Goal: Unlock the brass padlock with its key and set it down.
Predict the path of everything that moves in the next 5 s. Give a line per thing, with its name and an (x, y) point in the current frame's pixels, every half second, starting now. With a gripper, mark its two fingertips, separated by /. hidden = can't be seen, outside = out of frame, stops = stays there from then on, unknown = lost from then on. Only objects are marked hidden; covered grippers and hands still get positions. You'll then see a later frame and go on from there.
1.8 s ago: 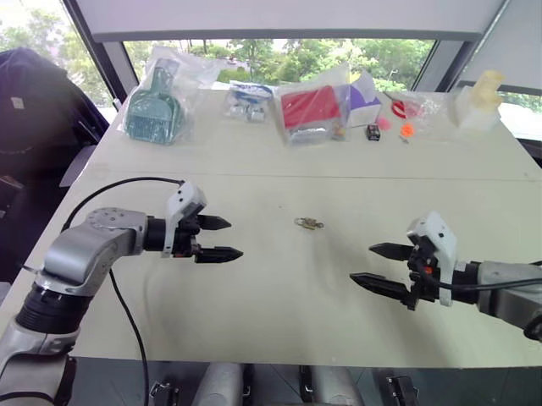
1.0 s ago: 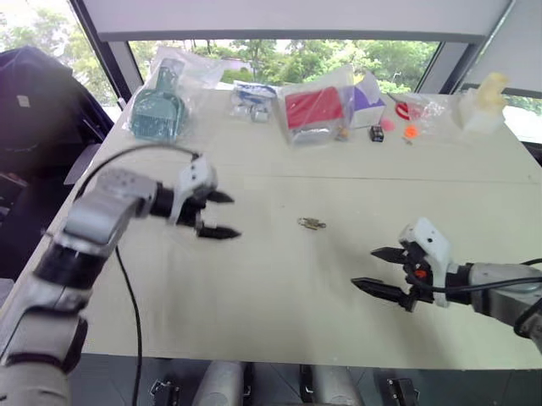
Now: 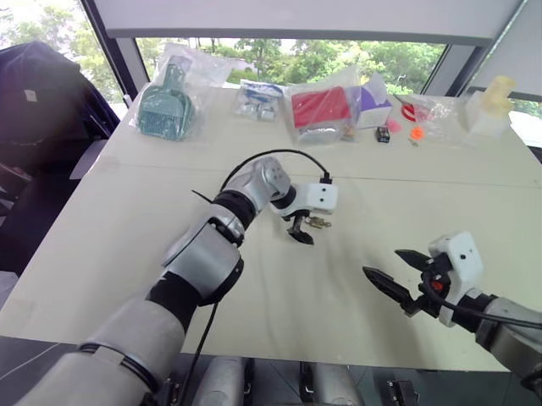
brass padlock: (314, 222) (309, 227) (299, 217) (306, 204) (313, 202) (311, 202) (310, 202) (313, 197) (324, 185) (329, 176) (326, 175)
small silver key: (326, 224) (321, 230) (311, 220) (319, 207) (327, 205) (325, 205) (325, 204) (327, 197) (338, 183) (342, 176) (340, 176)
left gripper: (320, 210)/(313, 244) (315, 221)/(312, 238) (306, 213)/(302, 224) (314, 200)/(309, 212) (322, 197)/(317, 210) (321, 197)/(317, 210) (319, 196)/(315, 210) (321, 189)/(318, 204) (334, 176)/(329, 191) (338, 168)/(332, 183) (335, 167)/(330, 181)
right gripper: (395, 251)/(362, 267) (381, 249)/(349, 263) (358, 224)/(331, 231) (336, 209)/(315, 211) (327, 207)/(311, 209) (324, 203)/(315, 204) (326, 200)/(322, 202) (329, 193)/(326, 196) (339, 175)/(336, 183) (342, 167)/(340, 175) (340, 174)/(339, 177)

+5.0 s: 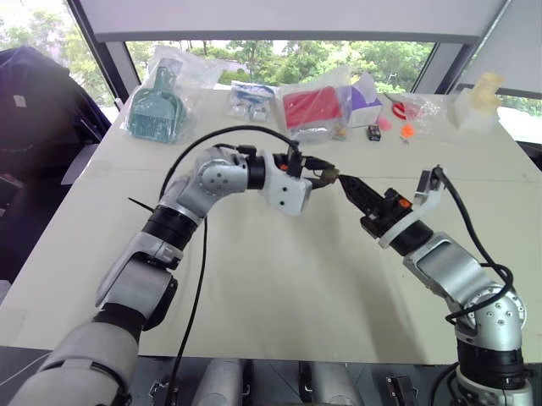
brass padlock: (326, 175) (330, 167) (327, 168) (324, 175) (327, 180) (327, 183) (330, 180) (331, 174) (322, 183) (320, 183) (317, 186)
small silver key: (340, 176) (343, 166) (341, 168) (340, 177) (343, 183) (342, 188) (346, 187) (347, 182) (338, 191) (337, 192) (334, 194)
left gripper: (335, 167)/(330, 181) (339, 157)/(333, 173) (336, 158)/(331, 174) (333, 166)/(329, 182) (337, 173)/(330, 189) (337, 159)/(328, 196) (315, 139)/(321, 182) (309, 140)/(324, 178) (313, 137)/(326, 175) (313, 142)/(324, 181) (311, 142)/(323, 180)
right gripper: (340, 174)/(339, 177) (344, 165)/(342, 168) (350, 172)/(340, 173) (346, 184)/(327, 185) (335, 182)/(323, 186) (329, 184)/(321, 187) (331, 183)/(324, 185) (332, 178)/(324, 180) (323, 188)/(315, 191) (321, 189)/(314, 192) (319, 191)/(311, 194)

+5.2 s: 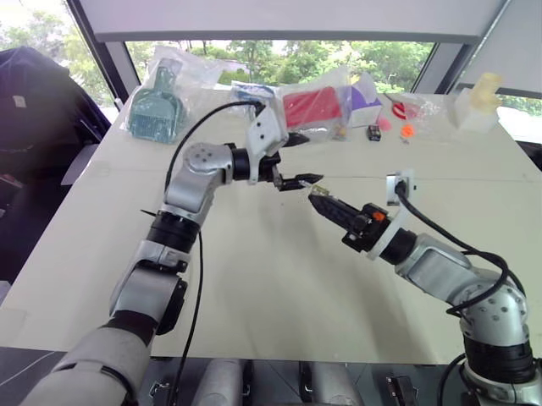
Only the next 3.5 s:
brass padlock: (315, 189) (317, 189) (318, 189) (319, 189) (317, 189) (316, 189) (313, 194) (327, 221)
left gripper: (310, 140)/(324, 176) (306, 148)/(318, 185) (303, 157)/(312, 194) (305, 144)/(316, 180) (300, 155)/(310, 191) (304, 156)/(313, 193) (307, 143)/(320, 178) (266, 211)/(274, 244)
right gripper: (316, 194)/(308, 196) (318, 194)/(311, 196) (321, 194)/(313, 196) (321, 194)/(313, 196) (318, 194)/(311, 196) (317, 195)/(309, 197) (313, 200)/(305, 203) (330, 224)/(324, 228)

